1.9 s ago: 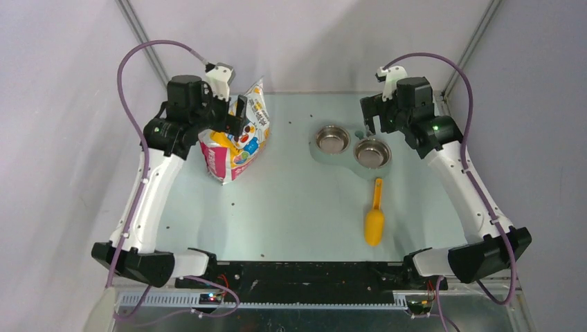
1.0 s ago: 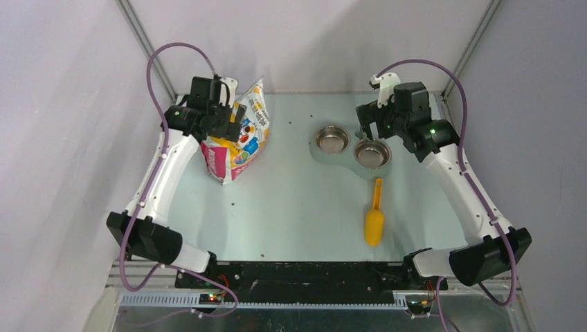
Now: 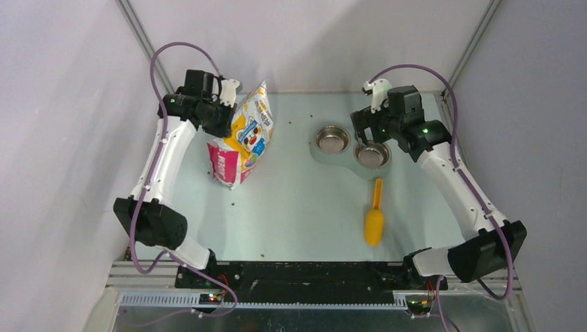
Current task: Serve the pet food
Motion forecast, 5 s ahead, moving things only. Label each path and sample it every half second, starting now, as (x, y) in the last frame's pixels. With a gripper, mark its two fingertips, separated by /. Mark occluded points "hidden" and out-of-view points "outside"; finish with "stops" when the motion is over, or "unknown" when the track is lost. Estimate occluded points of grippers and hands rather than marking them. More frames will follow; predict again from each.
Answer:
colorful pet food bag: (240, 139) (250, 143) (250, 143) (250, 143) (255, 145) (274, 155) (280, 156) (274, 151) stops
robot's left gripper: (231, 134)/(231, 134) (247, 131)/(247, 131) (237, 105)/(251, 107) (193, 128)/(206, 123) (222, 147)/(232, 143) (242, 171)/(251, 169) (244, 182)/(257, 180) (244, 149)/(255, 147) (229, 109)/(246, 109) (263, 116)/(273, 118) (263, 127)/(270, 128)
robot's right gripper: (356, 137)/(381, 124) (322, 133)/(343, 124) (298, 117)/(318, 108) (295, 114)/(299, 113) (284, 147)/(284, 146) (286, 151)/(286, 151) (289, 151)/(289, 151) (294, 154)/(294, 154) (309, 121)/(320, 120) (285, 102)/(293, 99) (276, 115)/(282, 113)

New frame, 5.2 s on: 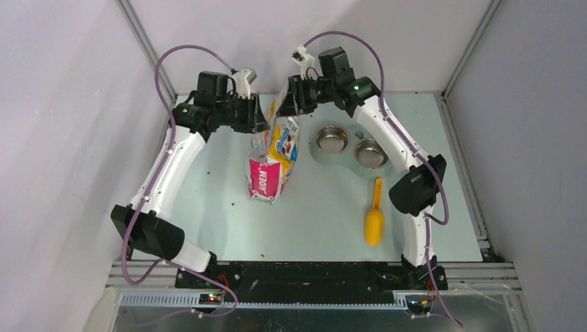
robot's right gripper: (277, 115)/(282, 114) (276, 123)/(283, 121) (273, 124)/(279, 123) (275, 123)/(276, 122) (277, 123)/(279, 122) (274, 125)/(277, 124) (271, 126)/(275, 125) (267, 125)/(271, 125) stops

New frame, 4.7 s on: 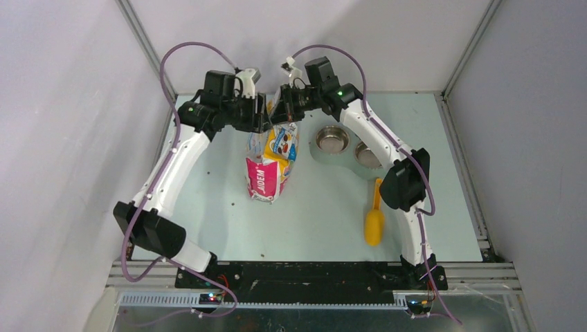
robot's left gripper: (258, 124)/(272, 126) (260, 124)/(265, 125) (257, 124)/(260, 125) (260, 128)/(263, 128) (259, 127)/(260, 128) (251, 110)/(261, 112) (264, 113)/(277, 117) (258, 117)/(268, 120) (258, 118)/(260, 118) (242, 109)/(242, 109) (237, 102)/(257, 104)
robot's right gripper: (269, 124)/(269, 124) (268, 124)/(268, 124) (267, 125)/(267, 125) (270, 127)/(270, 127) (275, 125)/(275, 125) (283, 120)/(283, 120) (288, 117)/(288, 117) (286, 99)/(301, 95) (289, 103)/(291, 102) (289, 101)/(289, 101) (280, 95)/(289, 90)

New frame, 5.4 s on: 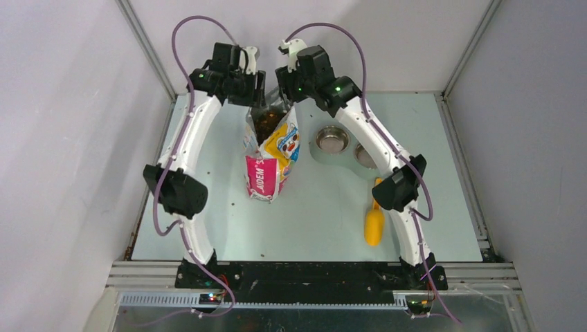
orange plastic scoop: (374, 217) (374, 217) (374, 217) (374, 217) (374, 217) (374, 217) (374, 217) (374, 217) (364, 190) (350, 153) (334, 118)
robot's left gripper: (249, 102)/(265, 104) (253, 94)/(254, 94) (228, 115)/(253, 114) (255, 133)/(255, 133) (245, 127)/(245, 127) (238, 117)/(262, 120) (227, 78)/(254, 88) (231, 84)/(257, 94) (230, 87)/(256, 98) (242, 85)/(266, 97) (280, 93)/(295, 112)
robot's right gripper: (281, 94)/(293, 88) (287, 94)/(287, 94) (284, 96)/(302, 90) (282, 114)/(287, 113) (297, 115)/(297, 115) (301, 120)/(318, 112) (377, 174)/(394, 177) (381, 193)/(386, 193) (378, 195)/(380, 195) (375, 164)/(375, 164) (328, 90)/(328, 90)

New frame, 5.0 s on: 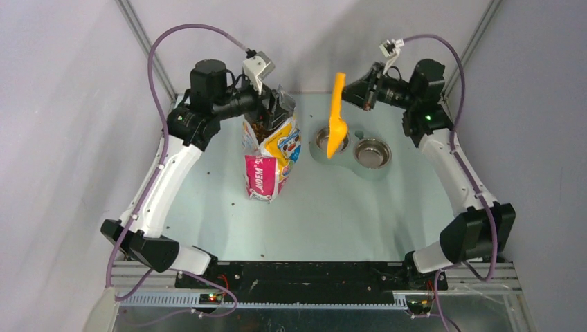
orange plastic scoop: (337, 119) (311, 107) (305, 104) (299, 102) (290, 94) (295, 105) (295, 105) (297, 102) (298, 101) (297, 106) (300, 118)
robot's left gripper: (276, 94)/(292, 112) (297, 96)/(304, 115) (304, 106)/(304, 107) (293, 107)/(293, 107) (283, 92)/(283, 92) (289, 104)/(289, 104) (289, 104)/(289, 104) (279, 112)/(288, 121) (292, 98)/(294, 100) (289, 109)/(289, 109) (287, 117)/(287, 117)
robot's right gripper: (334, 93)/(334, 93) (304, 86)/(304, 86) (298, 80)/(298, 80) (327, 82)/(331, 75) (335, 95)/(344, 93) (306, 79)/(314, 76) (299, 77)/(302, 77) (307, 68)/(310, 68) (305, 67)/(308, 67) (329, 82)/(337, 81) (356, 102)/(365, 106)

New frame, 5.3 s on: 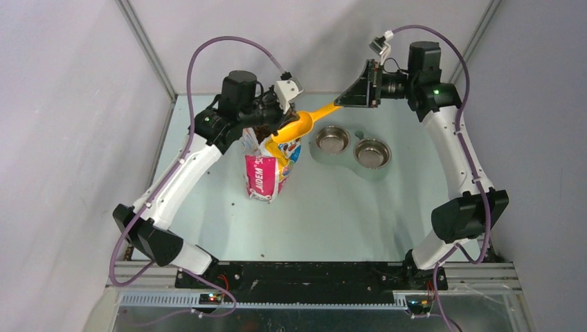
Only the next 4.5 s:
orange plastic scoop: (301, 125) (303, 121) (305, 120) (306, 118) (304, 109) (289, 114) (275, 120) (270, 126) (270, 130) (271, 125)
robot's left gripper: (299, 117)/(299, 117) (306, 114)/(306, 114) (307, 111)/(307, 111) (308, 111)/(308, 111) (265, 95)/(284, 104) (223, 103)/(244, 103) (205, 110)/(228, 110) (205, 113)/(227, 113) (211, 114)/(231, 114) (213, 117)/(232, 119)
robot's right gripper: (335, 102)/(341, 103) (326, 101)/(329, 102) (326, 97)/(329, 99) (326, 97)/(328, 98) (326, 80)/(329, 79) (283, 89)/(286, 86) (274, 114)/(277, 110) (270, 126)/(272, 122) (274, 130)/(276, 127) (276, 116)/(278, 116)

